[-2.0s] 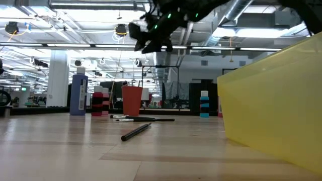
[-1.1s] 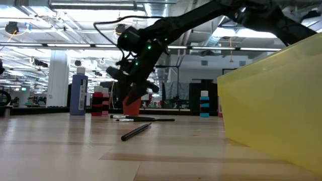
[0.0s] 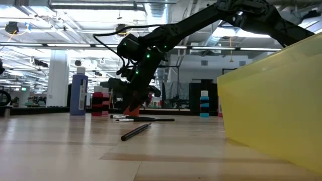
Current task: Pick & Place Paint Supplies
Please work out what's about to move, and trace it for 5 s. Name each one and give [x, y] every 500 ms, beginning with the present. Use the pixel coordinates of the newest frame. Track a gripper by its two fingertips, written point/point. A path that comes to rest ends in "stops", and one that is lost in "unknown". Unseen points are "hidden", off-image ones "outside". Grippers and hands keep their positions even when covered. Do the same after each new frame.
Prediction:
thin black paintbrush: [134, 117] [134, 117] [134, 117] [134, 117] [135, 111] [131, 117] stops
robot's left gripper: outside outside outside outside outside outside outside [97, 19]/[101, 15] [110, 63]/[116, 59] [104, 56]/[107, 52] [104, 72]/[104, 71]
robot's right gripper: [125, 112]/[131, 112] [123, 109]/[129, 110] [120, 118]/[126, 118] [129, 121]/[130, 121] [124, 105]/[124, 105] [118, 70]/[118, 70] [129, 52]/[129, 52] [147, 35]/[147, 36] [180, 22]/[182, 22] [184, 11]/[187, 12] outside

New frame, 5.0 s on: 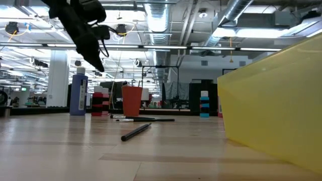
red paint bottle with black bands: [97, 102] [97, 102] [97, 102] [97, 102] [97, 102] [97, 102] [98, 102] [97, 102] [100, 96] [114, 71] [128, 45]
robot's left gripper: [104, 72]/[104, 71] [100, 83]/[101, 83] [100, 85]/[101, 86] [104, 84]/[104, 84] [104, 80]/[104, 80] [103, 84]/[103, 85] [102, 85]/[103, 87] [103, 78]/[104, 80] [101, 91]/[103, 93] [103, 91]/[104, 91] [127, 43]/[128, 40]

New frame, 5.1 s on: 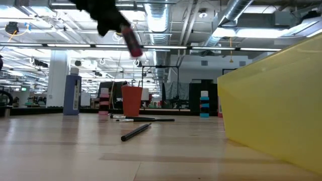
red paint bottle with black bands: [131, 40] [183, 20] [238, 17] [283, 21] [287, 61] [262, 84] [239, 92] [229, 93] stops
robot's left gripper: [131, 29]/[131, 24] [177, 9]/[179, 4] [232, 3]/outside outside [283, 41]/[289, 34] [261, 67]/[265, 64] [240, 64]/[243, 62] [233, 72]/[236, 70] [228, 76]/[235, 73] [178, 17]/[182, 10] [116, 60]/[121, 59]

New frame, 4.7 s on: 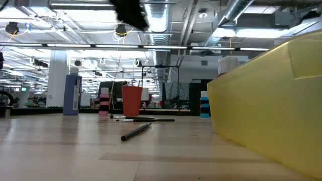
pink paint bottle with black bands: [104, 102] [104, 102] [104, 102] [104, 102] [104, 102] [104, 102] [104, 102] [112, 72] [124, 21] [161, 3] [212, 12]
robot's left gripper: [143, 33]/[147, 30] [111, 70]/[117, 70] [109, 89]/[114, 90] [110, 90]/[114, 91] [108, 89]/[113, 92] [103, 92]/[109, 95] [106, 92]/[108, 93] [107, 80]/[109, 80] [120, 19]/[120, 13] outside outside

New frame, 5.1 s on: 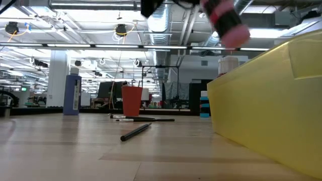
pink paint bottle with black bands: [223, 15] [223, 45] [224, 75] [223, 88] [223, 87] [225, 95] [230, 94] [233, 93] stops
robot's left gripper: outside [217, 39]/[224, 31] [218, 55]/[225, 48] [216, 60]/[224, 53] [216, 60]/[227, 51] [216, 61]/[229, 51] [207, 31]/[217, 16] outside [81, 11]/[83, 2] [84, 22]/[89, 17] [83, 49]/[92, 47]
robot's right gripper: outside outside outside outside outside outside outside outside outside [187, 20]/[190, 21] [193, 25]/[195, 26]

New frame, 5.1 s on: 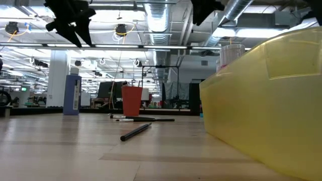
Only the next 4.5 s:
turquoise paint bottle with black bands: [204, 105] [204, 105] [204, 105] [204, 105] [204, 105] [203, 104] [203, 104] [205, 99] [231, 61] [256, 22]
robot's left gripper: [82, 47]/[91, 45] [74, 36]/[84, 32] stops
robot's right gripper: [194, 28]/[196, 29] [193, 51]/[200, 52] [194, 70]/[200, 70] [212, 73]/[219, 74] [201, 89]/[208, 90] [198, 96]/[205, 96] [198, 96]/[204, 95] [199, 95]/[203, 95] [200, 62]/[204, 64] outside/[248, 5]

